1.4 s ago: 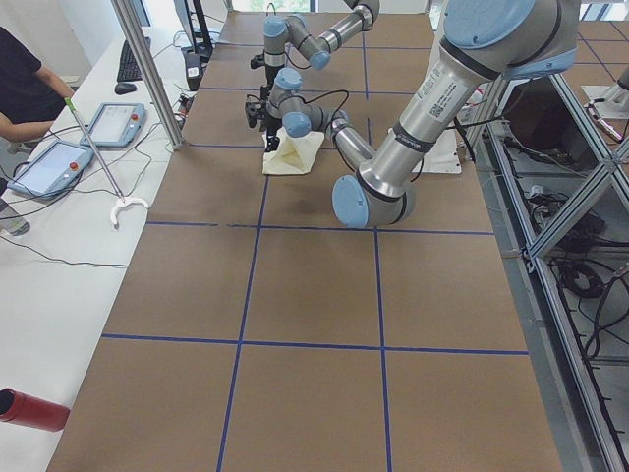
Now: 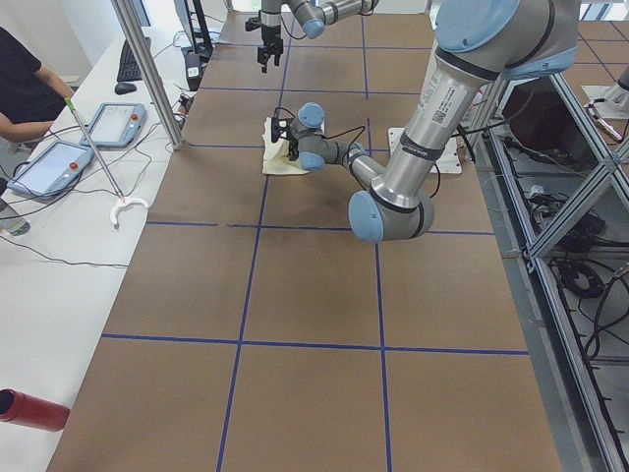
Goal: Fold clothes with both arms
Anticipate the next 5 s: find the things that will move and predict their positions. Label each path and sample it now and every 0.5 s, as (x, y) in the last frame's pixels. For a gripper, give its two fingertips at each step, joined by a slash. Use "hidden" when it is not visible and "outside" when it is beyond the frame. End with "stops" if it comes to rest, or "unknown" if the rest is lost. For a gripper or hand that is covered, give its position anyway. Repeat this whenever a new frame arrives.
robot's left gripper: (289, 156)/(289, 134) (292, 154)/(293, 132) (302, 155)/(305, 133) (314, 158)/(317, 136) (322, 155)/(325, 133) (311, 158)/(316, 136) (306, 156)/(311, 134) (310, 154)/(315, 133) (328, 155)/(332, 133) (346, 153)/(348, 130) (319, 164)/(323, 140)
robot's right gripper: (266, 73)/(277, 67) (265, 69)/(277, 63) (265, 69)/(276, 62) (265, 69)/(276, 62) (264, 68)/(276, 62) (264, 68)/(275, 62) (263, 67)/(275, 61) (262, 65)/(274, 58) (262, 63)/(273, 56) (261, 62)/(272, 55) (265, 56)/(273, 49)

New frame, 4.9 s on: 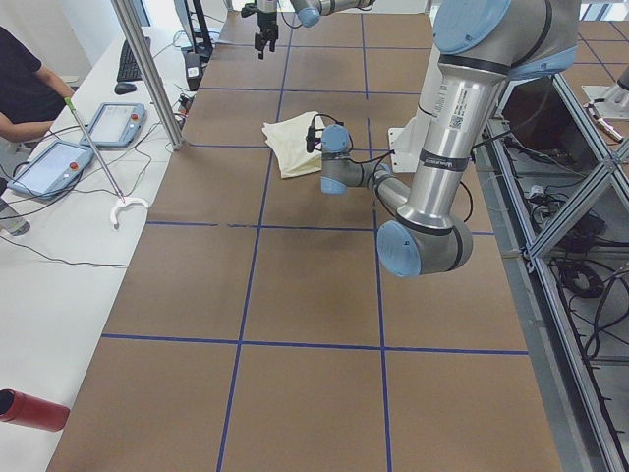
robot's left gripper: (334, 158)/(337, 134) (266, 199)/(275, 175) (206, 259)/(223, 234) (220, 318)/(243, 291) (244, 348)/(262, 316) (258, 343)/(270, 309) (262, 340)/(272, 306) (266, 348)/(274, 313) stops
robot's right gripper: (263, 59)/(273, 52) (270, 46)/(274, 37) (283, 27)/(283, 17) (304, 17)/(303, 8) (310, 17)/(309, 8) (316, 16)/(316, 10) (317, 12)/(318, 5) stops

